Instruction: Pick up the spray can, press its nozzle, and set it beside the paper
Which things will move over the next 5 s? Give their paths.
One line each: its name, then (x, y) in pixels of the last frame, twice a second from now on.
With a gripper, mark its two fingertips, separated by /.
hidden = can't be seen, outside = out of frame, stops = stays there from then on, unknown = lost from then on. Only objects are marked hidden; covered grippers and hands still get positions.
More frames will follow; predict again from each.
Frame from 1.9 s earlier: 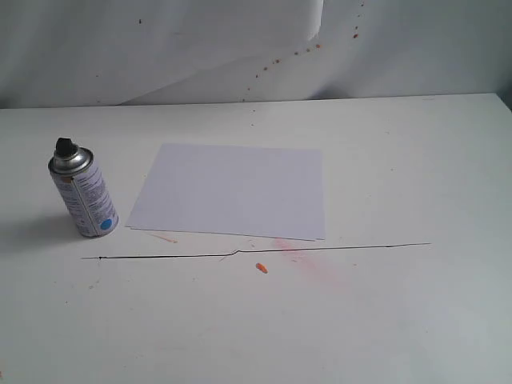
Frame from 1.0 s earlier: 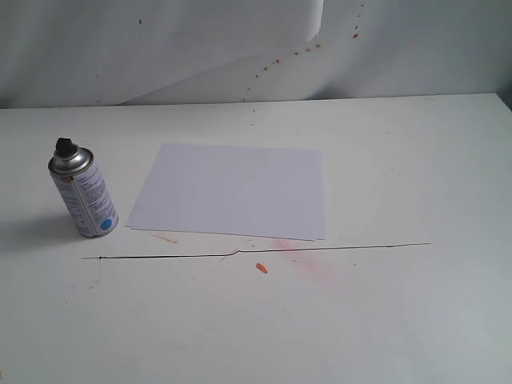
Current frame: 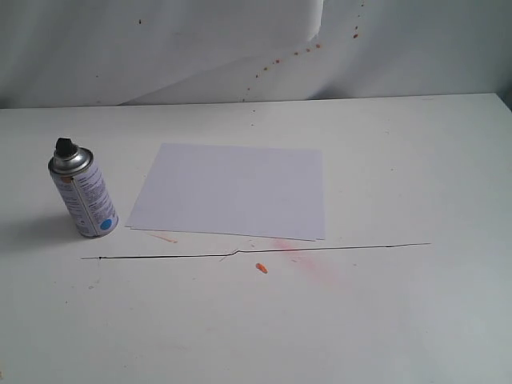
left gripper: outside outside outside outside outside (26, 213)/(0, 214) (58, 221)/(11, 222) (72, 207)/(10, 208) (85, 211)/(22, 211) (98, 216)/(34, 213) (108, 207)/(43, 205)

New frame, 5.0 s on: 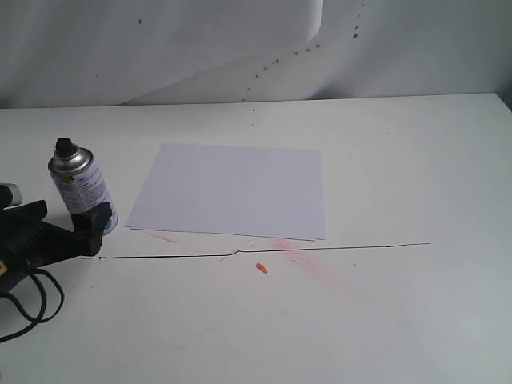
spray can with black nozzle: (84, 190) (84, 190) (84, 190) (85, 190) (85, 189) (89, 187) (97, 176) (112, 153) (124, 143) (134, 141) (145, 139)
left gripper: (108, 206)/(43, 204) (119, 207)/(58, 205) (122, 197)/(62, 197) (125, 188)/(66, 188) (128, 179)/(71, 180) (125, 181)/(73, 179) (130, 175)/(81, 170) (142, 160)/(97, 151) (149, 156)/(110, 140) (154, 157)/(121, 134) (159, 159)/(133, 128)

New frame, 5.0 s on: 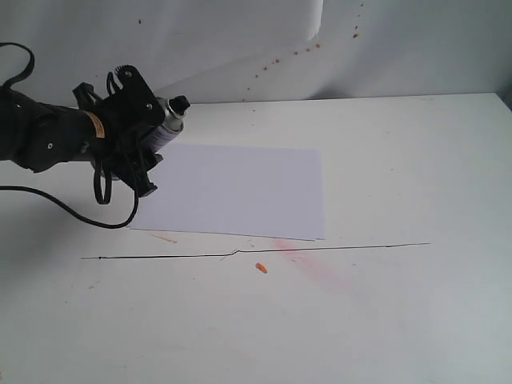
spray can with black nozzle: (144, 139) (155, 142) (165, 143) (167, 142) (165, 145) (164, 146) (162, 147) (170, 142) (180, 150) (183, 157) (185, 157)
left gripper: (158, 158)/(132, 128) (170, 162)/(144, 131) (179, 163)/(155, 132) (181, 163)/(157, 132) (179, 166)/(156, 134) (178, 166)/(154, 134) (175, 168)/(154, 135) (183, 161)/(160, 130) (191, 170)/(172, 138) (194, 177)/(176, 144) (195, 177)/(179, 144)
right gripper: outside outside outside outside (286, 234)/(290, 224) (261, 205)/(262, 198) (203, 139)/(202, 133) (272, 109)/(273, 102) (256, 141)/(257, 134) (250, 144)/(250, 138) (249, 138)/(250, 132)

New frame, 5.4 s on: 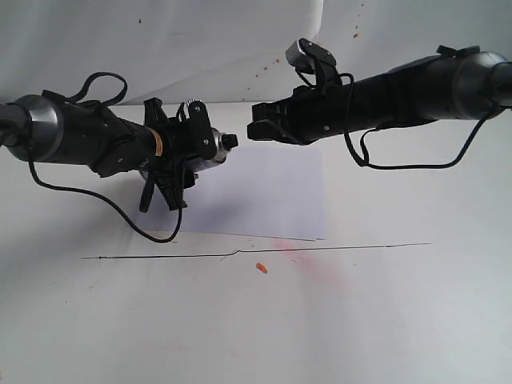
spray can with black nozzle: (187, 158) (187, 159) (187, 160) (186, 161) (184, 162) (184, 163) (185, 163) (184, 153) (151, 112) (117, 71) (88, 40)
left gripper: (196, 178)/(181, 144) (196, 179)/(181, 145) (197, 180)/(180, 146) (197, 181)/(180, 146) (193, 183)/(177, 148) (193, 183)/(177, 148) (195, 183)/(179, 148) (194, 171)/(176, 139) (168, 125)/(137, 101) (141, 80)/(99, 64) (117, 44)/(65, 36)
right gripper: (248, 134)/(249, 127) (242, 139)/(243, 133) (237, 144)/(238, 138) (231, 149)/(232, 143) (230, 152)/(231, 147) (230, 153)/(230, 147) (236, 147)/(237, 141) (277, 117)/(277, 110) (341, 90)/(343, 80) (406, 63)/(408, 50) (447, 67)/(450, 52)

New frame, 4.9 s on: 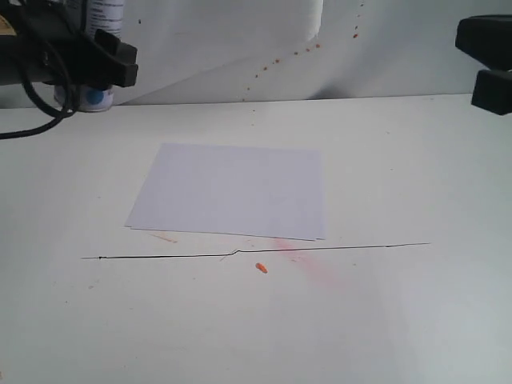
spray can with black nozzle: (90, 38) (59, 56) (21, 86) (15, 114) (7, 125) (4, 130) (25, 145) (55, 169) (66, 177) (71, 181) (71, 182)
left gripper: (120, 43)/(68, 34) (87, 59)/(35, 56) (48, 88)/(0, 89) (50, 112)/(0, 115) (47, 117)/(0, 123) (45, 120)/(0, 127) (64, 137)/(11, 142) (91, 163)/(36, 165) (99, 171)/(46, 173) (103, 174)/(51, 176) (105, 174)/(46, 175)
right gripper: (458, 42)/(461, 26) (447, 138)/(450, 123) (478, 166)/(482, 150) outside outside outside outside outside outside outside outside

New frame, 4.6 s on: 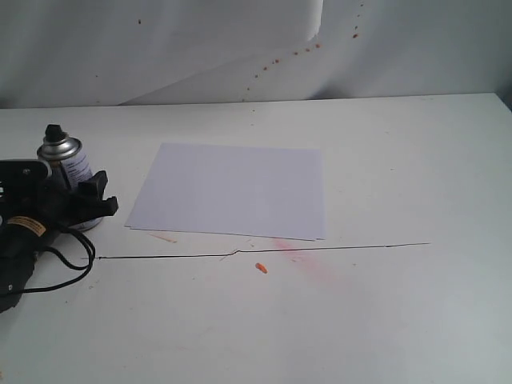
left gripper: (104, 174)/(51, 176) (105, 174)/(45, 175) (104, 167)/(41, 170) (101, 160)/(34, 166) (67, 162)/(15, 168) (40, 164)/(0, 170) outside outside outside outside outside

